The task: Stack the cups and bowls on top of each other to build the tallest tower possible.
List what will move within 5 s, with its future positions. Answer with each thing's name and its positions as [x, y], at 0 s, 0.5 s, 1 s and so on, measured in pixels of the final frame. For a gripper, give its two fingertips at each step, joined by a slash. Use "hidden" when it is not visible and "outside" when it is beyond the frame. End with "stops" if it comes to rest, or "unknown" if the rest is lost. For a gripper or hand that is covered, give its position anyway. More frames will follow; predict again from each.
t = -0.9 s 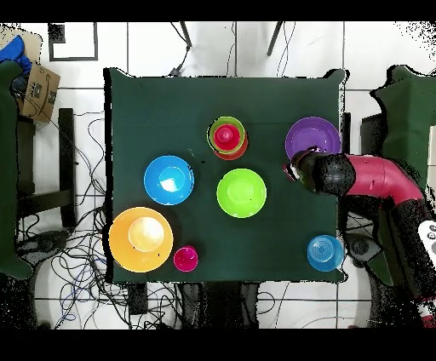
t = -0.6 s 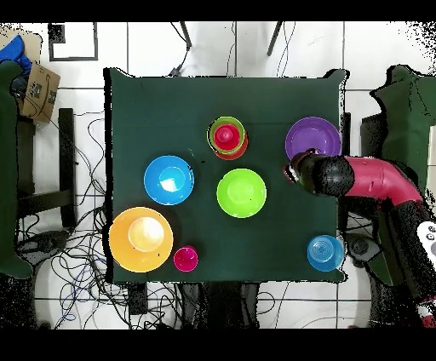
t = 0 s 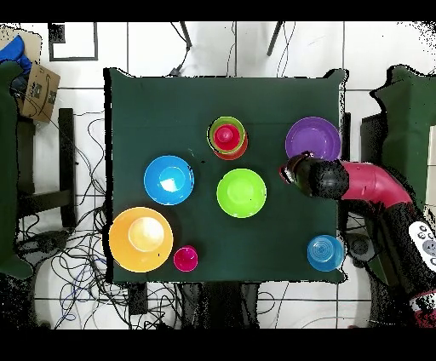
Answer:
purple bowl: [313, 144] [310, 146] [303, 149] [304, 149] [310, 149] [311, 148] [311, 148] [310, 150] stops
gripper: [283, 166]/[294, 158] [273, 164]/[284, 157] [268, 166]/[278, 160] [269, 166]/[279, 159] [279, 158]/[290, 150] [290, 144]/[301, 136] [298, 147]/[309, 140] [297, 162]/[309, 156] [295, 162]/[306, 157] [298, 161]/[309, 155] [298, 185]/[309, 179]

